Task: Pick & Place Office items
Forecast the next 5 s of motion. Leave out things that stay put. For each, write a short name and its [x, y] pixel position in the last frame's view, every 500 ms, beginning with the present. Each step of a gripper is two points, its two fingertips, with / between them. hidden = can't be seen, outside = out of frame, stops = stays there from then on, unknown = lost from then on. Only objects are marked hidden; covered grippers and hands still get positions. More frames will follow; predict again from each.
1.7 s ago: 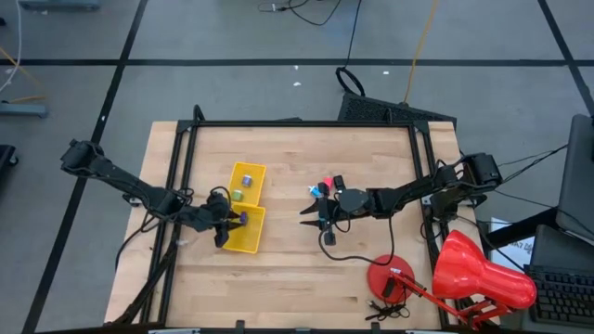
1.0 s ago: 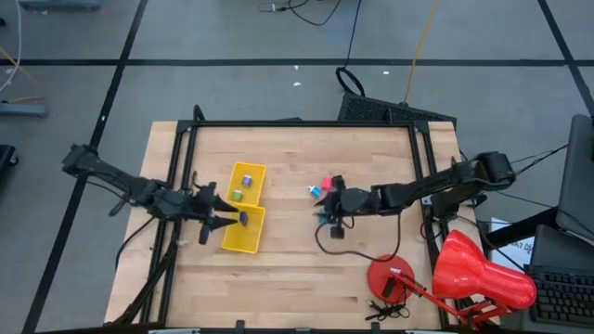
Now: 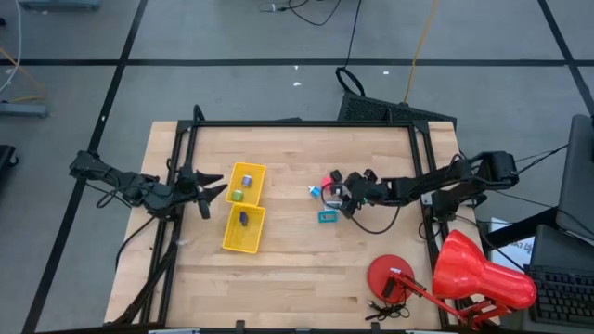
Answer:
black keycap: hidden hidden [335, 191] [333, 191] [332, 191] [332, 192] [332, 192] [328, 195] [323, 199] stops
robot's left gripper: [224, 177]/[228, 185] [224, 176]/[228, 185] [224, 177]/[228, 185] [224, 177]/[228, 185] [224, 176]/[228, 186] [224, 177]/[228, 185] [224, 178]/[228, 184] [231, 186]/[234, 192] [257, 187]/[261, 192] [287, 194]/[291, 202] [314, 197]/[319, 204]
robot's right gripper: [338, 196]/[344, 187] [338, 194]/[343, 183] [335, 196]/[340, 185] [331, 198]/[335, 188] [331, 197]/[335, 187] [330, 196]/[334, 187] [330, 196]/[333, 188] [328, 197]/[330, 189] [322, 202]/[323, 193] stops

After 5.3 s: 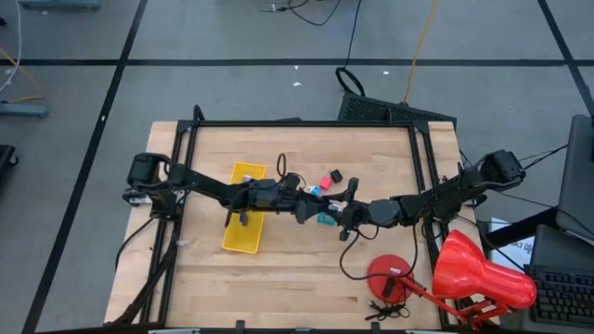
black keycap: [322, 201] [322, 201] [322, 200] [307, 185] [269, 181] [250, 178] [249, 179] [250, 181] stops
robot's left gripper: [323, 199]/[327, 207] [322, 199]/[327, 205] [323, 199]/[325, 202] [307, 181]/[311, 189] [268, 178]/[271, 185] [247, 175]/[253, 181] [248, 177]/[253, 182] [250, 177]/[257, 182] [249, 177]/[257, 182] [252, 176]/[260, 182] [254, 169]/[262, 177]
robot's right gripper: [320, 207]/[322, 198] [320, 206]/[322, 196] [320, 205]/[322, 196] [321, 206]/[324, 195] [337, 196]/[340, 187] [343, 185]/[347, 177] [343, 184]/[347, 177] [343, 186]/[346, 179] stops

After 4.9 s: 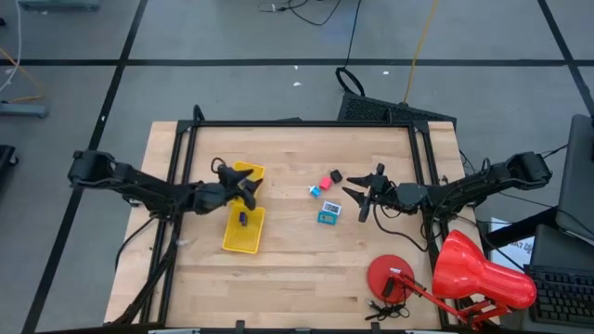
robot's left gripper: [255, 170]/[263, 179] [250, 167]/[259, 176] [250, 169]/[260, 180] [251, 170]/[260, 180] [250, 170]/[260, 181] [250, 170]/[260, 181] [250, 170]/[260, 181] [250, 170]/[260, 180] [251, 171]/[261, 181] [254, 175]/[263, 184] [276, 190]/[280, 197]
robot's right gripper: [342, 187]/[346, 179] [335, 210]/[339, 199] [333, 213]/[338, 199] [328, 222]/[330, 209] [330, 216]/[333, 203] [332, 213]/[335, 201] [335, 213]/[338, 201] [333, 213]/[336, 205] [334, 213]/[335, 205] [332, 210]/[333, 201] [331, 204]/[333, 195]

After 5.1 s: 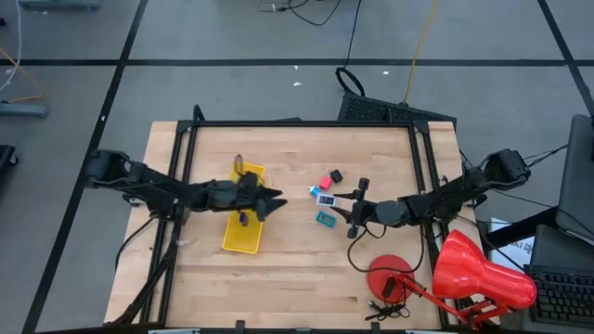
white eraser with barcode: [326, 200] [326, 200] [326, 200] [326, 200] [325, 200] [304, 235] [301, 245] stops
teal eraser: [326, 219] [326, 219] [326, 219] [326, 219] [326, 219] [325, 220] [325, 220] [325, 220] [325, 220] [323, 222] [319, 202]
robot's left gripper: [282, 192]/[287, 201] [314, 195]/[320, 205] [320, 197]/[326, 208] [320, 197]/[325, 204] [321, 197]/[323, 201] [314, 191]/[315, 194] [299, 200]/[300, 204] [299, 195]/[303, 205] [299, 196]/[304, 207] [300, 196]/[305, 207] [308, 199]/[314, 206]
robot's right gripper: [330, 205]/[332, 196] [329, 206]/[331, 197] [329, 206]/[331, 197] [329, 206]/[331, 197] [330, 206]/[332, 197] [331, 206]/[334, 193] [326, 216]/[329, 204] [321, 233]/[326, 217] [324, 228]/[328, 215] [325, 225]/[327, 218] [322, 202]/[323, 194]

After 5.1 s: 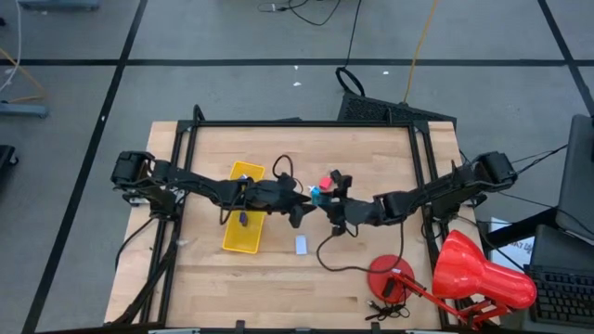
teal eraser: [318, 198] [318, 201] [318, 204] [317, 205] [316, 201] [316, 197] [299, 203] [272, 215] [244, 227] [242, 231] [242, 238]
robot's left gripper: [311, 198]/[316, 206] [313, 194]/[318, 202] [316, 189]/[321, 198] [315, 191]/[320, 199] [314, 192]/[319, 200] [315, 195]/[317, 198] [295, 195]/[296, 198] [254, 220]/[255, 222] [241, 227]/[241, 230] [237, 226]/[238, 230] [239, 220]/[241, 224]
robot's right gripper: [319, 202]/[320, 194] [318, 206]/[319, 198] [317, 219]/[316, 210] [317, 205]/[318, 197] [316, 201]/[319, 192] [316, 201]/[319, 193] [319, 205]/[326, 188] [339, 190]/[347, 177] stops

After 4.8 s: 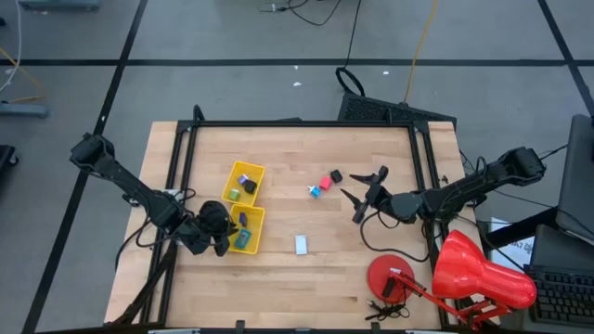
black keycap: [336, 176] [336, 176] [336, 176] [332, 182] [326, 191] [322, 198] [322, 198] [322, 198] [322, 199] [301, 186] [251, 182]
robot's left gripper: [237, 226]/[239, 230] [244, 207]/[247, 211] [251, 187]/[259, 200] [252, 184]/[262, 196] [257, 182]/[265, 194] [283, 189]/[288, 197] [311, 196]/[315, 204] [324, 196]/[330, 204] [324, 194]/[328, 198] [303, 182]/[307, 188] [248, 175]/[254, 180]
robot's right gripper: [341, 188]/[349, 175] [339, 179]/[347, 170] [333, 182]/[341, 173] [327, 181]/[333, 174] [323, 179]/[327, 173] [316, 202]/[318, 193] [316, 202]/[318, 194] [318, 201]/[319, 192] [318, 200]/[320, 192] [318, 199]/[325, 181] [319, 196]/[326, 179]

